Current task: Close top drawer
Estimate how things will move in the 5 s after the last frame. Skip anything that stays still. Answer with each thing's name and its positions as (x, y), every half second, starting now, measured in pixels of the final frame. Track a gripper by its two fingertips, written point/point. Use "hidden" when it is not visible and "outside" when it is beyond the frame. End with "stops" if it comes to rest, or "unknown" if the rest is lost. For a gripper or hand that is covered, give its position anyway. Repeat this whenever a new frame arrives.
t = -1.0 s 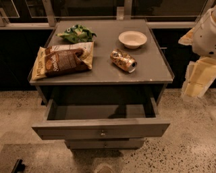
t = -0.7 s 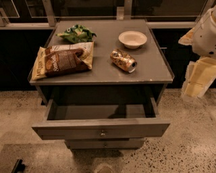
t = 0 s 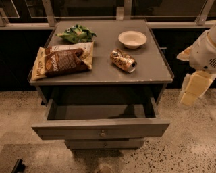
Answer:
gray top drawer: (101, 114) (101, 114) (101, 114) (101, 114) (101, 114) (101, 114) (101, 114) (101, 114) (101, 114) (101, 111) (101, 108)
robot gripper with yellow fingers: (177, 57)/(183, 107) (173, 68)/(177, 107) (170, 79)/(172, 100) (170, 92)/(171, 97) (172, 106)/(173, 110) (160, 131)/(162, 135) (152, 137)/(153, 141) (146, 134)/(147, 138) (139, 130)/(141, 134) (136, 126)/(138, 130) (133, 122)/(135, 125)

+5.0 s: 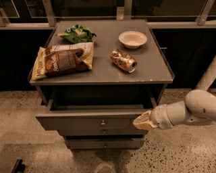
gray top drawer: (101, 108) (101, 108) (101, 106) (101, 104) (101, 103) (101, 101) stops
robot gripper with yellow fingers: (133, 122)/(135, 125) (131, 120)/(133, 124) (129, 118)/(130, 121) (127, 114)/(128, 117) (122, 109)/(123, 111) (120, 104)/(121, 107) (117, 102)/(118, 105) (122, 103)/(123, 106) (138, 104)/(139, 108) (138, 104)/(139, 107) (139, 100)/(137, 110)

